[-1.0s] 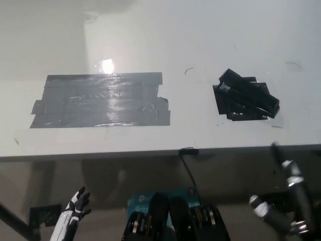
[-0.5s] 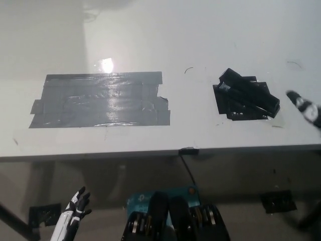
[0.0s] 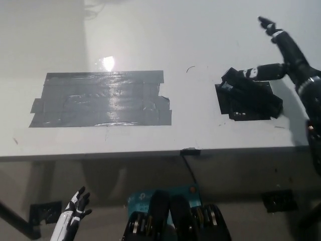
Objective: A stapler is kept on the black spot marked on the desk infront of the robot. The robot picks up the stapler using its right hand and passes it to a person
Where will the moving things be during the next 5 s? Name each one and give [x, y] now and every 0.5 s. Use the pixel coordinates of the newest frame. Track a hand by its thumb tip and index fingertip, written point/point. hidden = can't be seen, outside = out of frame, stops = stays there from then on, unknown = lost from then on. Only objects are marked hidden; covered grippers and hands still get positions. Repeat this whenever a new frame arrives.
black stapler: [250, 93] [250, 93] [250, 93] [252, 92] [256, 88] [260, 84] [257, 80] [248, 70] [214, 29] [171, 25] [181, 43]
left robot hand: [91, 211]/[84, 187] [92, 210]/[84, 186] [92, 209]/[84, 186] [92, 210]/[84, 185] [93, 209]/[85, 185] [93, 208]/[85, 184] [94, 209]/[86, 184] [94, 209]/[86, 185] [95, 210]/[86, 184] [96, 207]/[88, 182] [98, 209]/[89, 182]
right robot hand: [235, 74]/[259, 18] [224, 89]/[238, 41] [233, 106]/[242, 66] [231, 100]/[243, 66] [227, 81]/[247, 62] [237, 66]/[256, 58] [247, 56]/[260, 55] [241, 48]/[253, 51] [208, 7]/[220, 10] [161, 10]/[171, 0] [163, 34]/[176, 12]
human hand: outside outside outside outside outside outside outside [213, 51]/[203, 77] [212, 57]/[207, 81] [210, 50]/[193, 74] [217, 39]/[207, 74]

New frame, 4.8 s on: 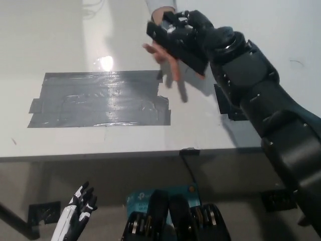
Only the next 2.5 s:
black stapler: [178, 43] [186, 43] hidden hidden hidden hidden
left robot hand: [97, 207]/[88, 182] [99, 211]/[89, 183] [99, 213]/[89, 185] [98, 214]/[89, 187] [97, 214]/[90, 188] [94, 209]/[90, 186]
right robot hand: [162, 27]/[176, 15] [164, 46]/[177, 9] [178, 38]/[201, 4] [199, 50]/[224, 10] [225, 143]/[235, 88] [223, 201]/[240, 147]
human hand: [213, 46]/[203, 78] [224, 29]/[213, 67] outside outside outside outside

